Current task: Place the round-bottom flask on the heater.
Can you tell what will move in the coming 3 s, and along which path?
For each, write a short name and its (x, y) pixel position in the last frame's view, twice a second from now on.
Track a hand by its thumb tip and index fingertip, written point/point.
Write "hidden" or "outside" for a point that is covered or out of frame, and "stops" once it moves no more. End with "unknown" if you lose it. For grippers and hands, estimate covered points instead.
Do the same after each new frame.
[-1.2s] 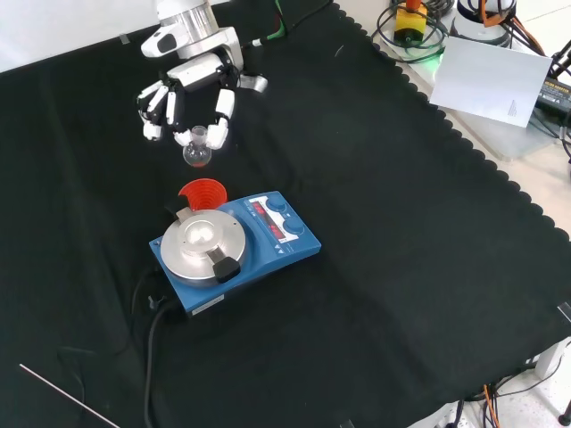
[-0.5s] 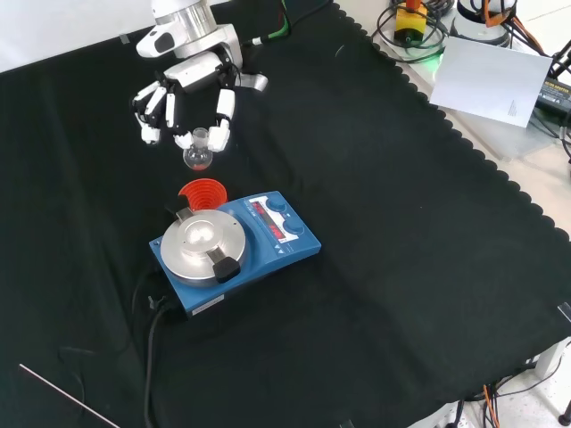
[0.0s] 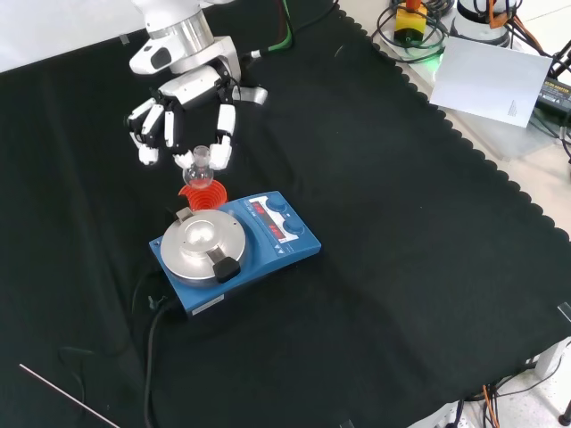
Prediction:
clear glass round-bottom flask: (199, 169) (206, 190) (209, 207) (206, 219) (203, 223) (201, 226) (199, 228)
white five-fingered robot hand: (215, 165)/(188, 163) (222, 184)/(194, 185) (224, 199)/(197, 202) (221, 210)/(195, 214) (220, 215)/(194, 218) (218, 219)/(192, 223) (212, 214)/(168, 222)

